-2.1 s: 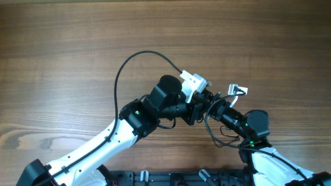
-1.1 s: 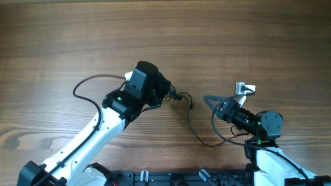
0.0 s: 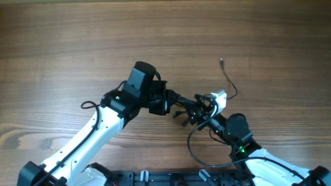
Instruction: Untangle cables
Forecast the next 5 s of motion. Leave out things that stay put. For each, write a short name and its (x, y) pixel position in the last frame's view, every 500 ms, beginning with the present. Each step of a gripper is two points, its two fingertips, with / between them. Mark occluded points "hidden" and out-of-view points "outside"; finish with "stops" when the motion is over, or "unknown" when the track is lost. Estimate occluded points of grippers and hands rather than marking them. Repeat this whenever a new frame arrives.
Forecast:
black cable with silver USB plug: (189, 107) (179, 108) (180, 110) (176, 115) (140, 87) (142, 91) (152, 95) (153, 95) (153, 94) (149, 93) (148, 86)
thin black cable: (207, 101) (197, 105) (197, 107) (191, 109) (154, 83) (151, 82) (158, 87) (159, 87) (158, 87) (155, 86) (151, 77)
thick black cable: (186, 107) (179, 110) (180, 111) (177, 113) (139, 86) (142, 90) (151, 94) (153, 94) (152, 93) (149, 92) (147, 85)
robot's left gripper: (179, 97)/(179, 97) (158, 105)/(174, 92) (158, 101)/(174, 99) (169, 102)/(171, 102) (129, 78)/(129, 78) (131, 81)/(131, 81) (146, 86)/(146, 86) (146, 84)/(146, 84) (145, 83)/(145, 83) (144, 80)/(144, 80) (127, 71)/(127, 71)
robot's right gripper: (185, 102)/(195, 96) (186, 103)/(186, 103) (184, 109)/(185, 109) (180, 111)/(180, 112) (184, 104)/(193, 105) (173, 85)/(183, 79) (160, 96)/(169, 91) (163, 99)/(167, 98) (163, 100)/(166, 99) (159, 98)/(159, 98) (166, 110)/(169, 109)

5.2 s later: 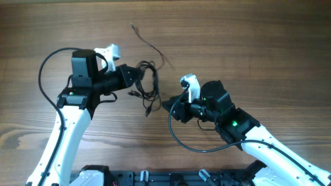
black cable with silver USB plug: (147, 83) (164, 91) (165, 93) (154, 93) (141, 88) (158, 92) (154, 95) (156, 85) (158, 85) (157, 91) (157, 93)
thin black cable: (150, 73) (168, 83) (168, 84) (160, 86) (148, 87) (163, 91) (158, 94) (158, 86) (160, 89) (160, 95) (162, 98)
thick black cable: (147, 82) (163, 90) (164, 92) (153, 94) (141, 89) (158, 94) (155, 96) (161, 89) (162, 89) (160, 94) (160, 96)
robot's left gripper: (141, 72)/(141, 72) (159, 80)/(159, 80) (163, 81)/(163, 81) (136, 74)/(136, 74) (120, 75)/(120, 75) (155, 80)/(155, 80) (141, 80)/(141, 80) (131, 69)/(131, 69) (154, 72)/(154, 72) (160, 78)/(160, 78) (128, 76)/(128, 76)
robot's right gripper: (163, 103)/(170, 98) (168, 98)/(174, 97) (168, 96)/(168, 96) (174, 102)/(175, 102) (185, 101)/(201, 102) (161, 96)/(178, 93) (168, 101)/(168, 101) (192, 100)/(210, 103) (169, 99)/(186, 94) (172, 93)/(173, 93) (189, 98)/(189, 98)

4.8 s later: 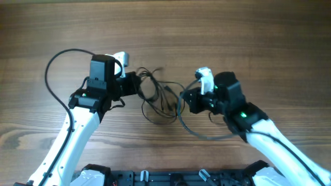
black cable with silver USB plug: (156, 94) (158, 92) (160, 89) (161, 87) (155, 77) (147, 67) (151, 81) (157, 85) (153, 84) (145, 81) (122, 79)
thin black cable: (160, 98) (163, 97) (167, 96) (170, 96) (189, 91) (211, 88) (203, 89) (197, 90) (191, 89) (198, 89) (210, 92)
thick black cable: (159, 97) (162, 95) (164, 94) (167, 93) (174, 88) (184, 84) (177, 94) (174, 97) (171, 97) (172, 95) (175, 93)
robot's left gripper: (139, 80)/(140, 80) (124, 71)/(124, 71) (156, 71)/(156, 71) (158, 70)/(158, 70) (135, 57)/(135, 57) (105, 53)/(105, 53) (115, 76)/(128, 64) (155, 80)/(155, 80) (149, 60)/(149, 60) (133, 53)/(133, 53) (69, 32)/(69, 32)
robot's right gripper: (181, 94)/(181, 94) (205, 111)/(215, 115) (184, 89)/(203, 95) (163, 86)/(177, 90) (187, 97)/(203, 105) (225, 83)/(243, 96) (210, 86)/(226, 92) (201, 91)/(217, 96) (181, 92)/(197, 87) (201, 99)/(202, 99) (237, 101)/(238, 101)

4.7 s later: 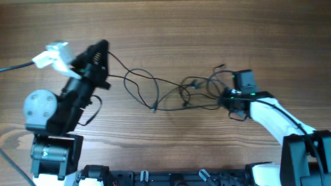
black cable with silver USB plug: (141, 79) (110, 80) (67, 83) (46, 73) (25, 63) (55, 62) (41, 63) (49, 57) (55, 49) stops
thin black cable: (204, 90) (215, 93) (214, 96) stops
robot's left gripper: (107, 42)/(107, 42) (58, 31)/(58, 31) outside outside outside (34, 41)/(34, 41) (5, 84)/(4, 79) outside (51, 46)/(59, 21) (113, 56)/(136, 43) (180, 76)/(198, 71)
robot's right gripper: (223, 101)/(223, 101) (237, 101)/(238, 101) (235, 101)/(237, 103) (230, 101)/(233, 103) (229, 103)/(232, 106) (229, 104)/(231, 106) (229, 104)/(231, 106) (223, 99)/(233, 108) (213, 81)/(227, 93) (229, 74)/(248, 87) (249, 90)/(268, 111)

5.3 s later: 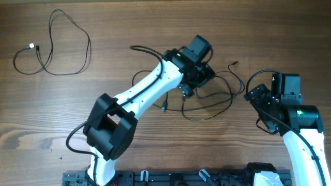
thin black cable: (214, 96) (214, 96) (197, 82) (180, 68) (163, 54) (160, 51) (94, 68) (28, 85) (23, 106) (24, 117) (26, 119)
thick black cable: (176, 93) (176, 93) (169, 89) (162, 85) (155, 81) stops
robot's left gripper: (196, 92)/(212, 79) (210, 98)/(219, 84) (211, 99)/(218, 90) (201, 78)/(201, 78) (184, 9)/(184, 9) outside outside outside outside (7, 108)/(7, 108) (37, 126)/(30, 103)
robot's right gripper: (250, 95)/(267, 117) (238, 101)/(255, 122) (238, 101)/(254, 123) (238, 100)/(255, 121) (230, 88)/(246, 106) (191, 81)/(209, 84) (187, 87)/(205, 92) (188, 88)/(206, 93) stops

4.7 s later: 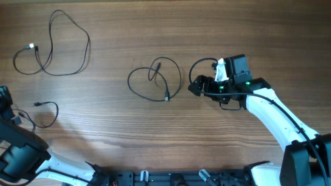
thick black cable: (155, 81) (155, 81) (155, 81) (155, 81) (155, 81) (153, 84) (148, 89) (148, 89) (146, 89) (140, 87) (113, 80)
robot's left gripper: (19, 122)/(11, 103) (52, 102)/(54, 77) (119, 74)/(138, 61) (133, 64)/(154, 55) (144, 77)/(167, 71) (144, 82)/(144, 82) (129, 112)/(139, 100) (125, 112)/(141, 96) (122, 106)/(136, 93) (124, 99)/(124, 99) (85, 78)/(85, 78)
robot's right gripper: (189, 88)/(208, 94) (189, 88)/(208, 94) (192, 87)/(211, 95) (213, 84)/(234, 94) (218, 89)/(240, 100) (218, 91)/(240, 101) stops

